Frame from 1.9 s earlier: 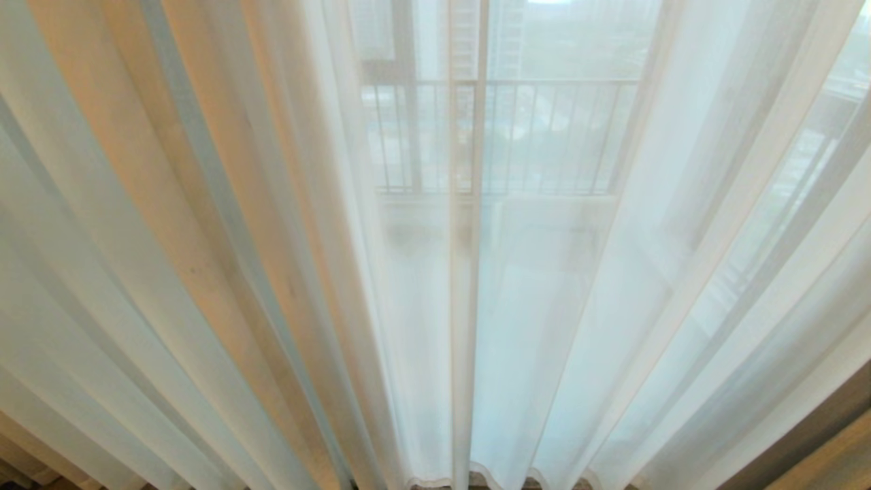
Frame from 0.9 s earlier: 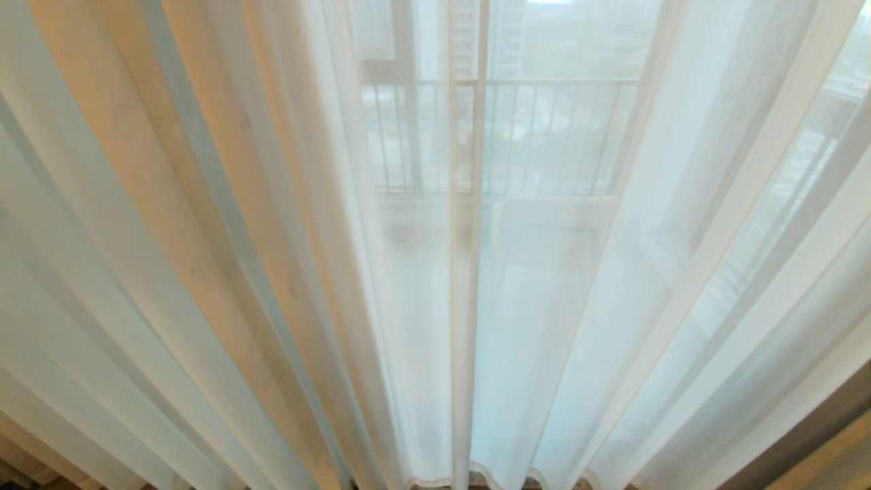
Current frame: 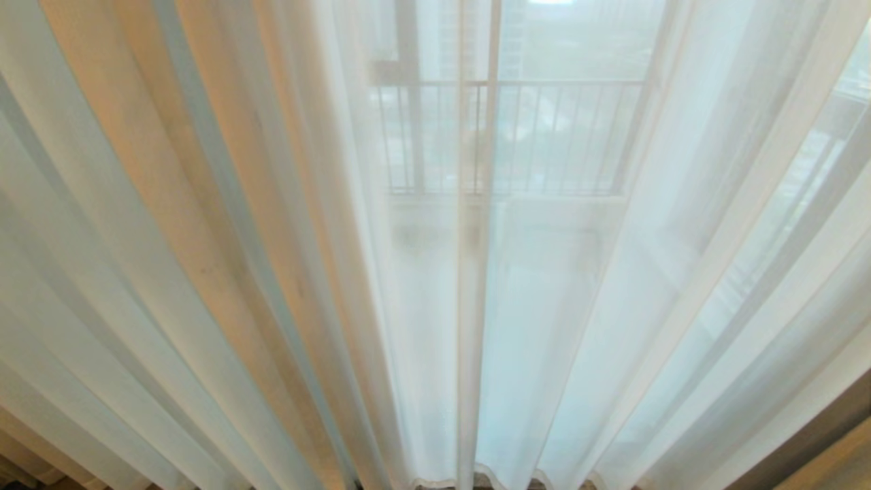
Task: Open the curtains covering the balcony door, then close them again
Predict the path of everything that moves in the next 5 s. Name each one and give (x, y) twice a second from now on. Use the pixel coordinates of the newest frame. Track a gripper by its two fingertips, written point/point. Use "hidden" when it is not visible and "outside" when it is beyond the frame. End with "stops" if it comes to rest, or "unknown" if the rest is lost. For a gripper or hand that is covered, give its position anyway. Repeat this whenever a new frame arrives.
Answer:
white sheer curtain panel: (150, 261) (180, 247) (201, 237) (207, 236) stops

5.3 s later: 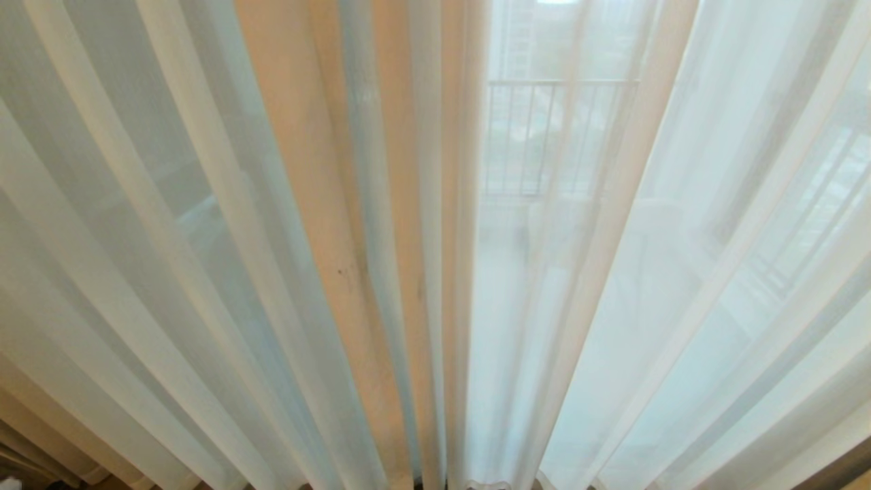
robot's left gripper: outside (51, 415)/(53, 417) (145, 319)/(155, 327) (165, 266)/(211, 289) (208, 206)/(266, 232) (236, 193)/(303, 211) (268, 167)/(338, 176) (306, 143)/(373, 149) (321, 143)/(385, 148) (335, 137)/(397, 141) (357, 144)/(388, 146)

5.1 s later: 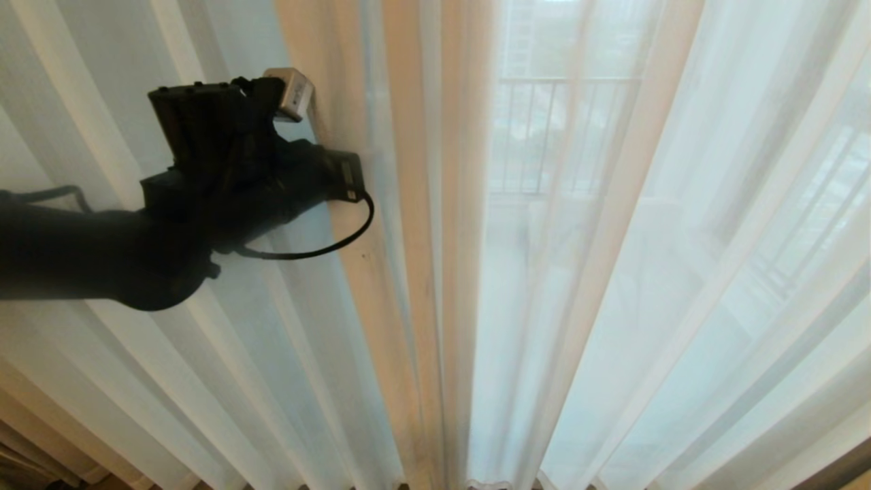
white sheer curtain panel: (218, 234) (215, 234) (210, 235) (187, 241) (169, 246) (161, 249) stops
robot's left gripper: (363, 144)/(375, 145) (355, 136)/(358, 136) (327, 117)/(329, 117) (255, 101)/(258, 101) (198, 82)/(201, 82) (168, 73)/(172, 73) (148, 98)/(152, 98) (153, 100)/(157, 100) (154, 98)/(158, 98) (149, 93)/(153, 93) (140, 91)/(144, 91)

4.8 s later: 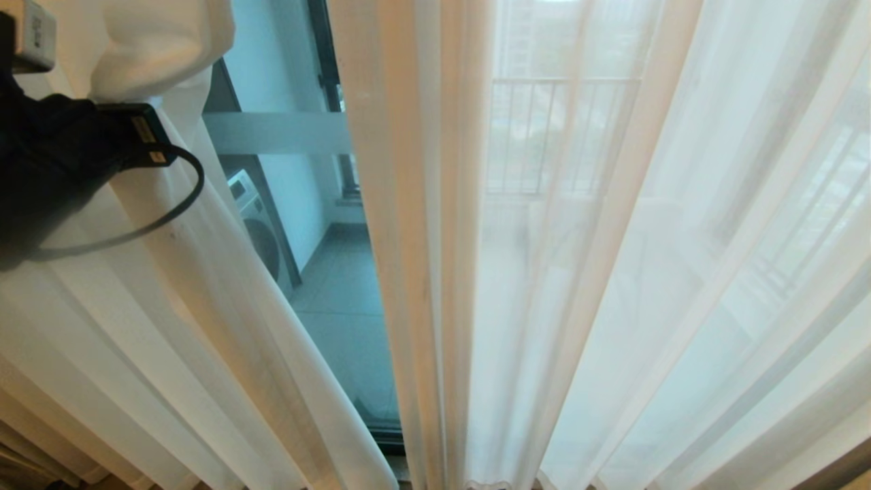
white sheer curtain panel: (155, 250) (156, 250) (166, 248) (180, 239) (202, 227) (231, 220) (256, 217) (275, 214) (296, 211) (302, 210) (295, 208)
robot's left gripper: (141, 90)/(145, 90) (140, 87)/(145, 87) (141, 86)/(145, 86) (142, 86)/(146, 86) (145, 89)/(149, 88) (146, 87)/(150, 87) (142, 68)/(146, 68) stops

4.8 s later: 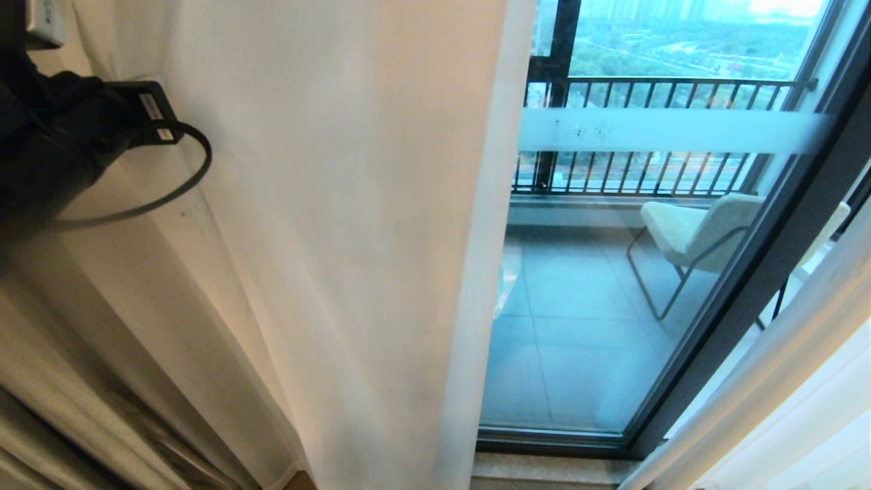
white sheer curtain panel: (299, 210) (289, 207) (279, 203) (259, 207) (220, 223) (186, 233) (157, 253) (130, 275) (113, 284) stops
robot's left gripper: (146, 70)/(150, 70) (147, 71)/(151, 70) (47, 18)/(51, 18) outside stops

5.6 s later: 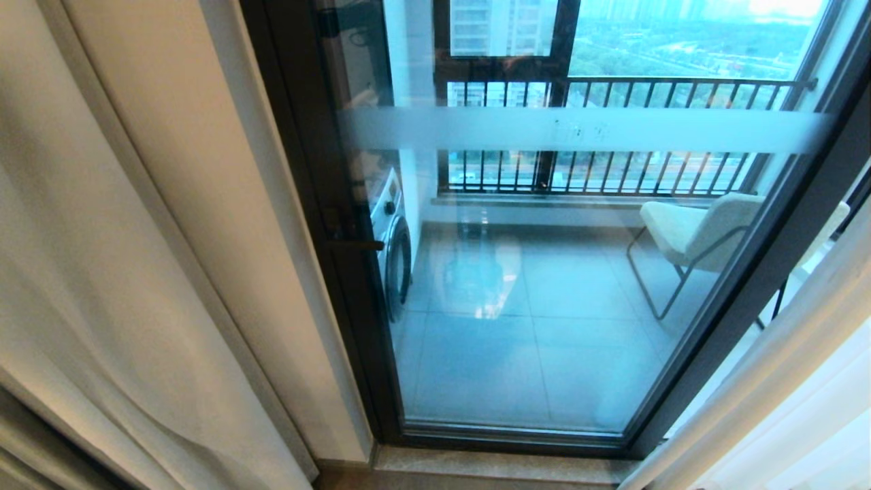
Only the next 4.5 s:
robot's left gripper: outside outside outside outside outside outside (28, 366)/(31, 366) (54, 402)/(58, 402) (64, 431)/(67, 432) (54, 486)/(58, 487)

